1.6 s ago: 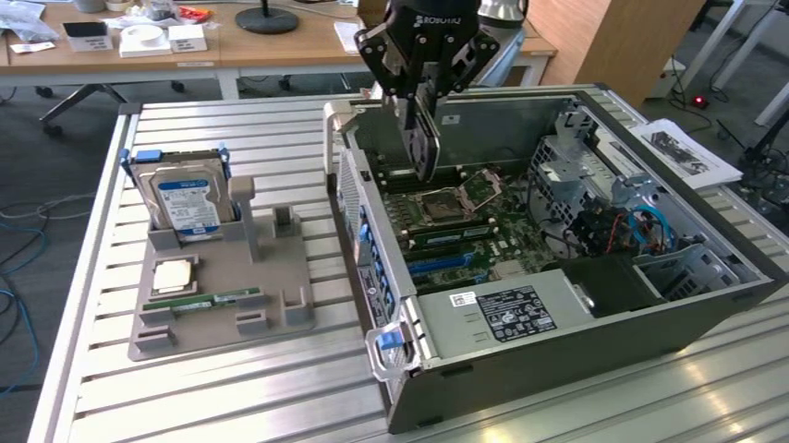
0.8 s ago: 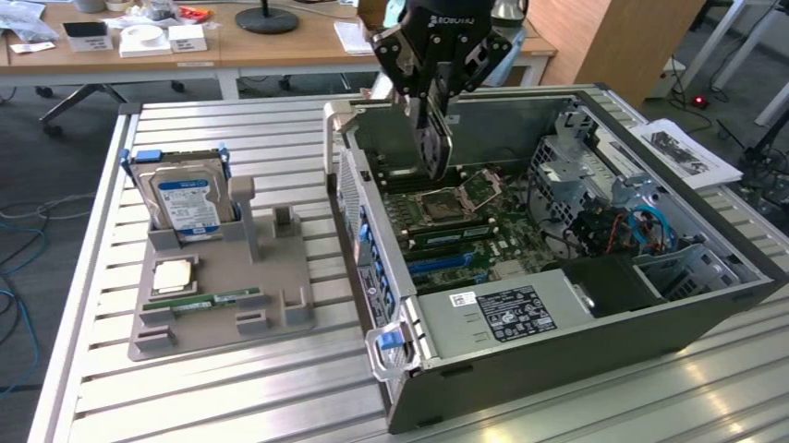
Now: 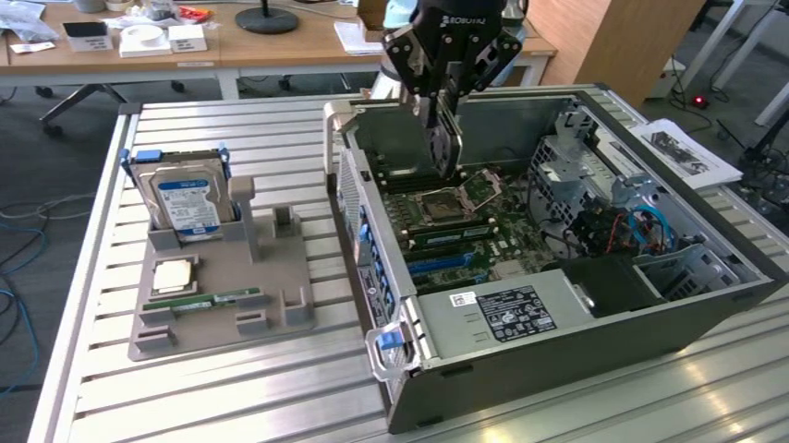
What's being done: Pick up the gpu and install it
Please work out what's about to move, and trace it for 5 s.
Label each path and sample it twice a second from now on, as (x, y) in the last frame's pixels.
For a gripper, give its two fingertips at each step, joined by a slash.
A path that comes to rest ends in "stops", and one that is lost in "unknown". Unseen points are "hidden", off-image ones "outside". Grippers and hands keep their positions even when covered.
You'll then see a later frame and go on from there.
graphics card: (438, 123) (444, 122) (450, 122) (457, 121) (464, 120) (472, 119) (479, 118) (486, 117) (491, 116) stops
gripper: (441, 123)/(426, 124) (447, 122)/(433, 123) (453, 122)/(439, 123) (460, 121)/(446, 122) (468, 120)/(454, 121) (475, 120)/(461, 121) (481, 119)/(467, 120) (488, 119)/(474, 120) (494, 118)/(480, 119) stops

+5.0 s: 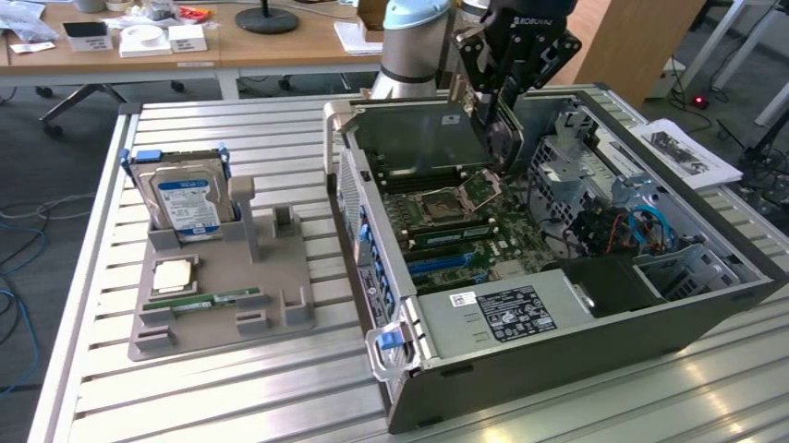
graphics card: (494, 116) (499, 116) (504, 116) (507, 116) (509, 116) (510, 116) (515, 115) (521, 114) (526, 114) (531, 113) (539, 113)
gripper: (498, 118)/(485, 119) (500, 118)/(486, 119) (507, 117)/(493, 118) (512, 117)/(498, 118) (513, 117)/(500, 118) (513, 117)/(500, 118) (518, 116)/(504, 117) (523, 116)/(510, 117) (528, 115)/(515, 116) (537, 115)/(524, 116) (546, 114)/(534, 115)

